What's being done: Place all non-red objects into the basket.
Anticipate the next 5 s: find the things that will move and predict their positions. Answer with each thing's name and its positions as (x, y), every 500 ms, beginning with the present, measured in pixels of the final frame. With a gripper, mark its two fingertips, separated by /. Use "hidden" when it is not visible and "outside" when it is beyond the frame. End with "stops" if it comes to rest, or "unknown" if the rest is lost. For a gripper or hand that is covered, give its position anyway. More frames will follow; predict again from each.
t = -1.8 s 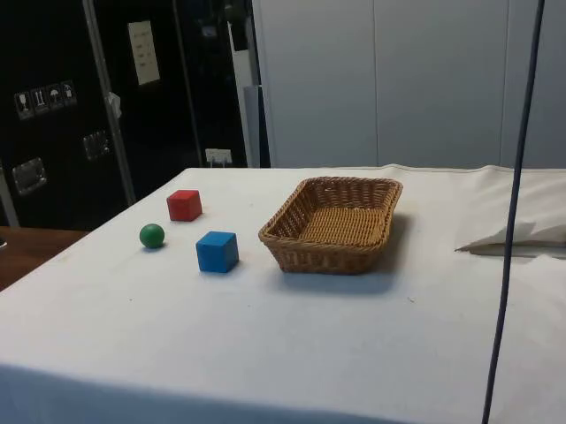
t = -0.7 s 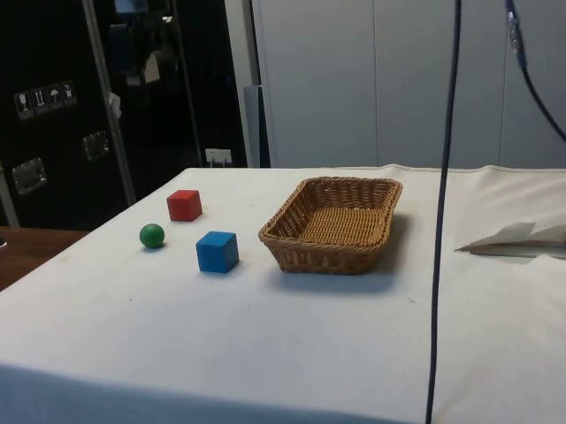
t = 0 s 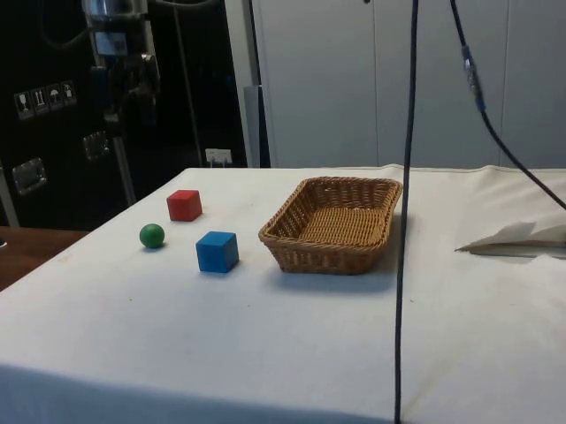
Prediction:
black robot gripper: (114, 134)/(149, 122) (113, 155)/(149, 142) (113, 160)/(149, 147) (112, 164)/(149, 149) (113, 165)/(149, 151) (114, 167)/(149, 152) (116, 174)/(151, 159) (117, 188)/(152, 172) (116, 203)/(151, 185) (119, 219)/(150, 199) (129, 229)/(159, 209)

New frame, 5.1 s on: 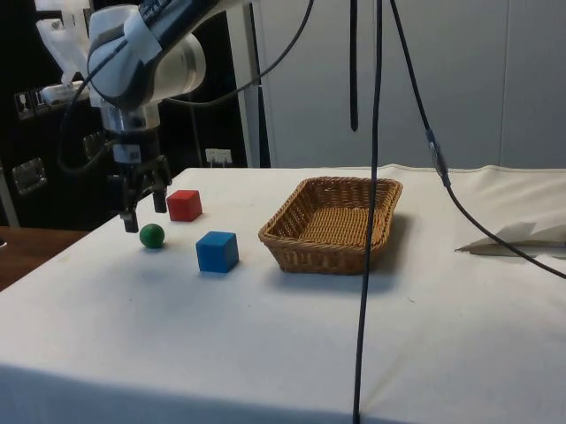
green ball: (152, 236) (152, 236) (152, 236) (151, 236) (155, 208) (159, 179) (179, 160) (198, 140) (225, 125) (252, 117) (282, 120)
black robot gripper: (132, 231)/(161, 211) (134, 239)/(162, 218) (138, 244)/(159, 228) (143, 248)/(155, 238) (145, 220)/(158, 211) (147, 192)/(162, 183) (167, 171)/(181, 163) (187, 150)/(200, 143) (214, 135)/(225, 129) (242, 128)/(253, 122) (274, 131)/(283, 125)

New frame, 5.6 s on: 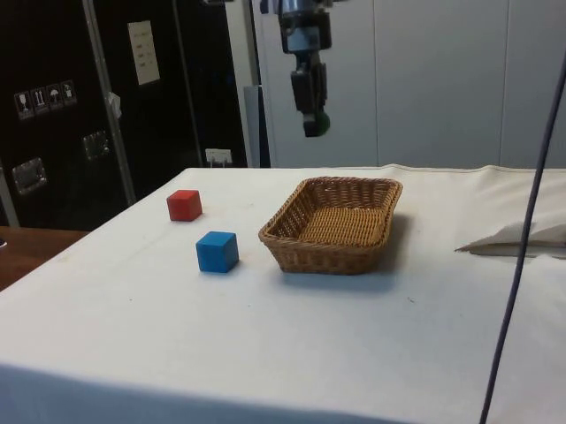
green ball: (318, 124) (335, 145) (344, 159) (349, 176) (352, 191) (351, 203) (350, 211) (358, 210) (367, 211) stops
black robot gripper: (312, 135)/(318, 129) (330, 156)/(335, 149) (338, 170)/(343, 163) (344, 188)/(348, 180) (348, 203)/(351, 195) (347, 216)/(350, 206) (344, 221)/(348, 207) (330, 205)/(338, 188) (307, 183)/(315, 169) (278, 163)/(287, 151) (248, 168)/(260, 155)

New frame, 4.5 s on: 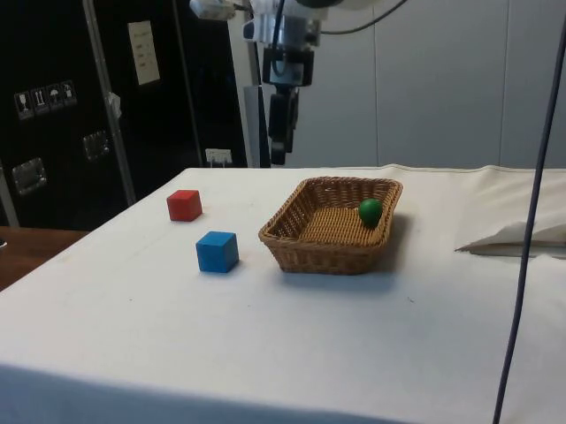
blue cube: (218, 252) (218, 252) (218, 252) (218, 252) (218, 252) (218, 252) (218, 252) (218, 252) (218, 250) (221, 239) (224, 228)
black robot gripper: (278, 163)/(287, 151) (248, 168)/(260, 155) (225, 189)/(238, 173) (218, 204)/(233, 188) (211, 220)/(228, 202) (203, 235)/(224, 216) (197, 246)/(221, 225) (200, 257)/(222, 235) (203, 264)/(224, 241) (209, 253)/(227, 234) (215, 243)/(229, 227)

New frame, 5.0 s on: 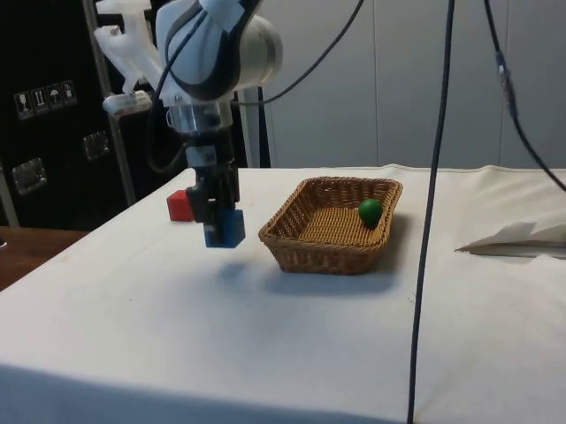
blue cube: (224, 228) (232, 197) (258, 178) (289, 186) (314, 196) (326, 209) (327, 217) stops
black robot gripper: (215, 243)/(229, 227) (224, 211)/(237, 197) (250, 192)/(262, 178) (284, 201)/(293, 186) (311, 210)/(317, 195) (323, 223)/(328, 207) (323, 231)/(329, 213) (322, 221)/(331, 203) (322, 194)/(331, 181) (309, 168)/(320, 158) (283, 143)/(298, 136)

